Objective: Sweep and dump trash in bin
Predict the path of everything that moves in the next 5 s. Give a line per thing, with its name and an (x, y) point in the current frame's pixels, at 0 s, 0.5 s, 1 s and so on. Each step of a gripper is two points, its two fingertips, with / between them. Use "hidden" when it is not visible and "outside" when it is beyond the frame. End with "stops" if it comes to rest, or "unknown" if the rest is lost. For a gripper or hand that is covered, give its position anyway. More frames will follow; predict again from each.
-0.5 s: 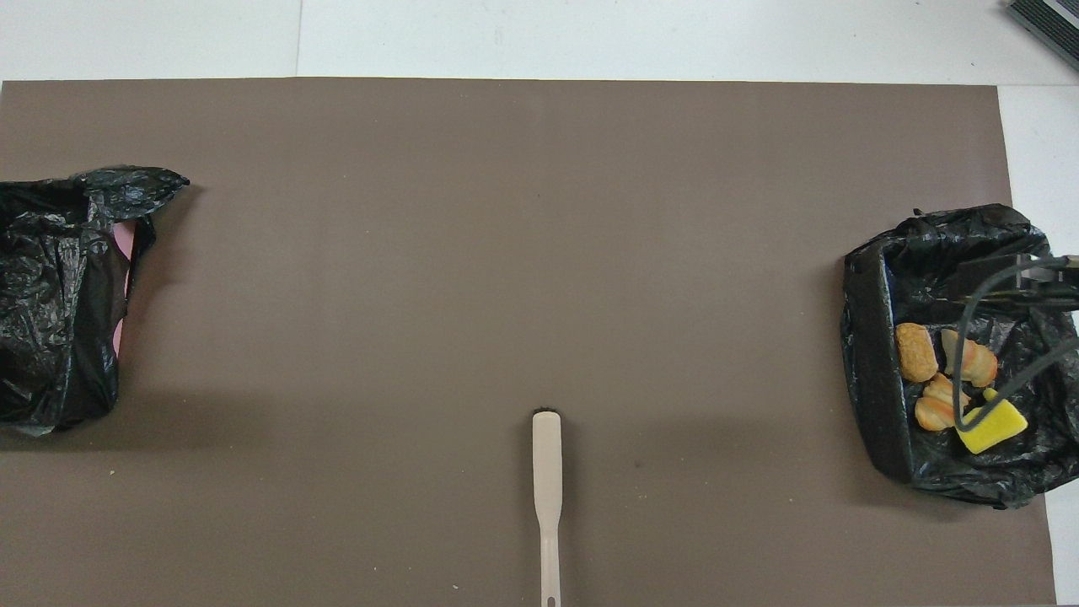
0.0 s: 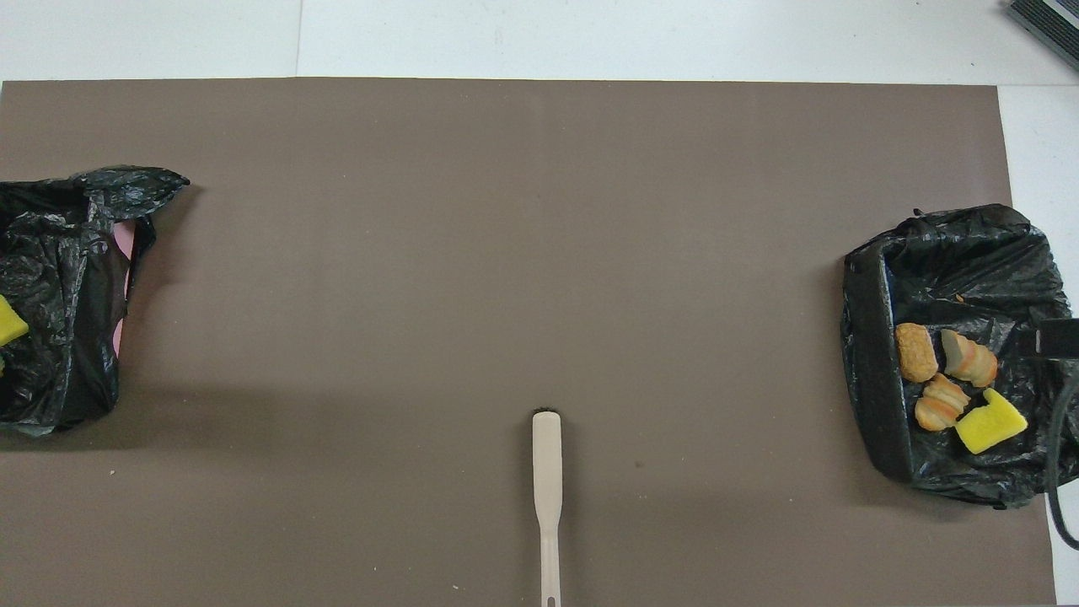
pale pink dustpan: hidden hidden (121, 204) (216, 197) (352, 198) (445, 209) (502, 226) (528, 234) stops
robot's left gripper: outside outside (18, 300)/outside (180, 292)/(151, 287) (340, 286)/(314, 284) (472, 302)/(450, 301) (535, 319)/(511, 318) (498, 271)/(434, 277) (403, 231)/(337, 239) (288, 223)/(217, 224) (208, 221)/(129, 220)
robot's right gripper: outside/(1039, 341) outside/(1020, 340) stops

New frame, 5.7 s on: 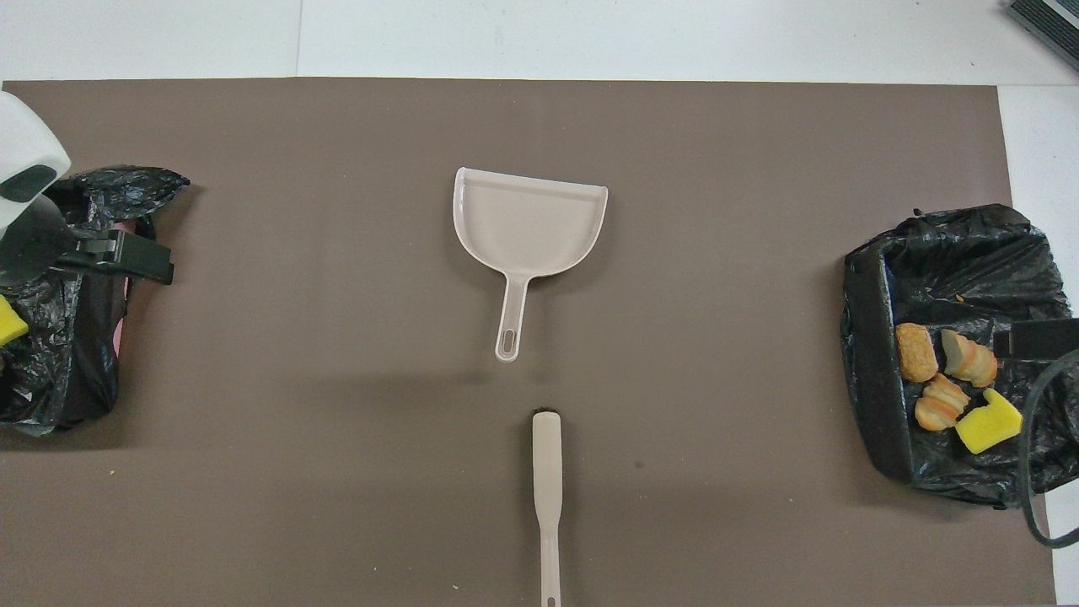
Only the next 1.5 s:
robot's left gripper: (162, 271)/(71, 268) (153, 285)/(61, 282) (142, 286)/(48, 283) (137, 290)/(42, 287)

